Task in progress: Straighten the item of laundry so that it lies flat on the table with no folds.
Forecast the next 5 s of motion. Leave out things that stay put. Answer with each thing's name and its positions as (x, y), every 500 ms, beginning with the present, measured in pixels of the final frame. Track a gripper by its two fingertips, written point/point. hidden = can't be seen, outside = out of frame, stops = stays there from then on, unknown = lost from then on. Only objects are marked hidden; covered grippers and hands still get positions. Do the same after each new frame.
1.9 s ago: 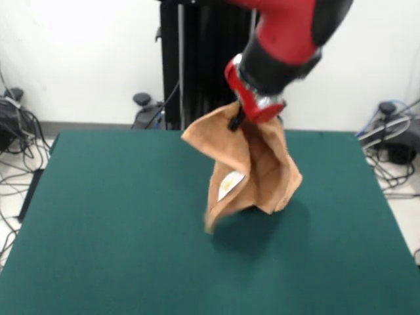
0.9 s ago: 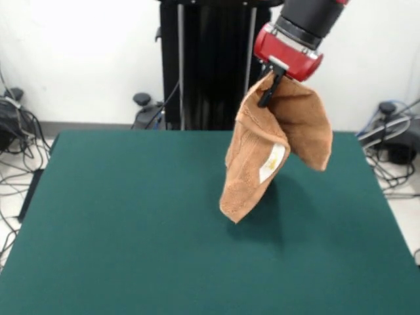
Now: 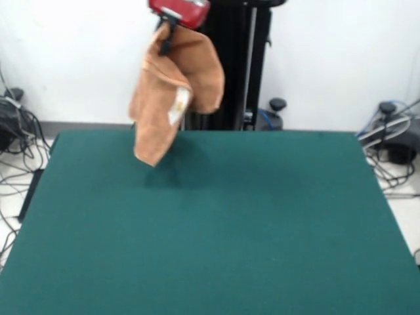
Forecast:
orange towel: (172, 88) (163, 100) (164, 128) (173, 149) (193, 159) (206, 168) (209, 172) (214, 174) (213, 153) (199, 120) (188, 115)
gripper: (158, 54)/(158, 54) (148, 63)/(148, 63) (161, 103)/(161, 103) (163, 124)/(163, 124) (191, 135)/(191, 135) (202, 140)/(202, 140) (206, 144)/(206, 144) (218, 148)/(218, 148) (216, 138)/(216, 138) (177, 81)/(177, 81) (168, 91)/(168, 91)

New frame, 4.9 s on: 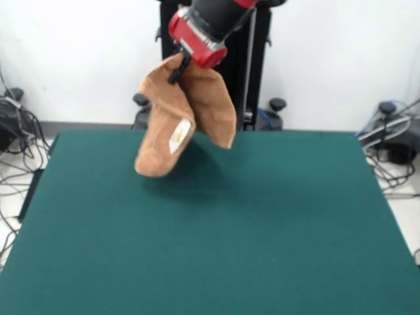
orange towel: (186, 112) (197, 127) (199, 111) (195, 110) (187, 127) (173, 139) (173, 170) (182, 182) (191, 193) (197, 197) (199, 198)
gripper: (167, 80)/(167, 80) (179, 110)/(179, 110) (187, 72)/(187, 72) (181, 73)/(181, 73) (170, 87)/(170, 87) (158, 96)/(158, 96) (163, 132)/(163, 132) (184, 156)/(184, 156) (204, 175)/(204, 175) (213, 180)/(213, 180) (209, 178)/(209, 178)

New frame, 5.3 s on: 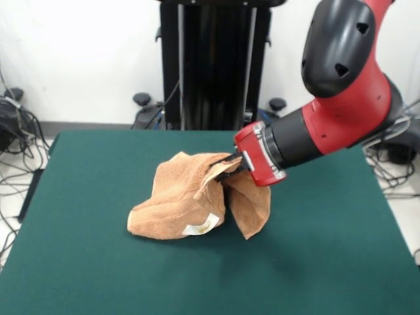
orange towel: (199, 198) (204, 194) (196, 194) (196, 196) (195, 196) (199, 200) (207, 207) (211, 211) (216, 216) stops
gripper: (212, 177)/(212, 177) (217, 168)/(217, 168) (202, 162)/(202, 162) (197, 168)/(189, 146) (196, 166)/(188, 145) (209, 174)/(201, 153) (239, 165)/(229, 143) (278, 139)/(264, 118) (183, 127)/(165, 111) (168, 153)/(149, 137) (173, 170)/(154, 159)

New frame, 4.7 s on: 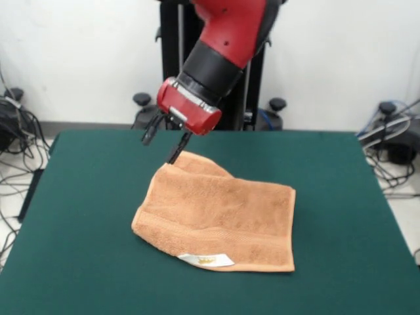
gripper: (165, 159)/(147, 144) (182, 175)/(161, 169) (204, 177)/(183, 173) (197, 167)/(177, 159) (158, 164)/(138, 158) (149, 179)/(128, 172) (152, 216)/(132, 207) (149, 233)/(129, 223) (144, 226)/(123, 216) (161, 230)/(139, 223) (165, 223)/(145, 220)

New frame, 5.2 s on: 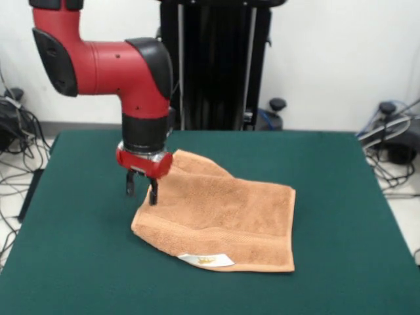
orange towel: (217, 217) (217, 217) (217, 217) (215, 217) (205, 220) (205, 220) (204, 221) (193, 227) (167, 240) stops
gripper: (152, 210)/(135, 204) (152, 187)/(134, 180) (187, 207)/(167, 202) (182, 228)/(162, 224) (152, 232)/(133, 228) (153, 233)/(133, 229) (160, 233)/(139, 228) (132, 248)/(112, 240) (79, 268)/(64, 258) (80, 267)/(64, 257) (101, 244)/(83, 235)

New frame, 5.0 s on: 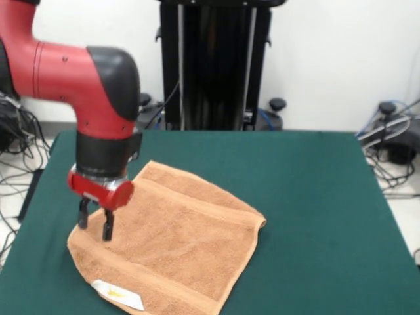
gripper: (101, 244)/(83, 235) (125, 214)/(106, 205) (175, 218)/(154, 211) (245, 215)/(221, 209) (235, 210)/(215, 202) (170, 195)/(155, 182) (169, 216)/(154, 202) (179, 236)/(162, 222) (171, 242)/(154, 226) (181, 250)/(164, 235) (201, 254)/(184, 241)

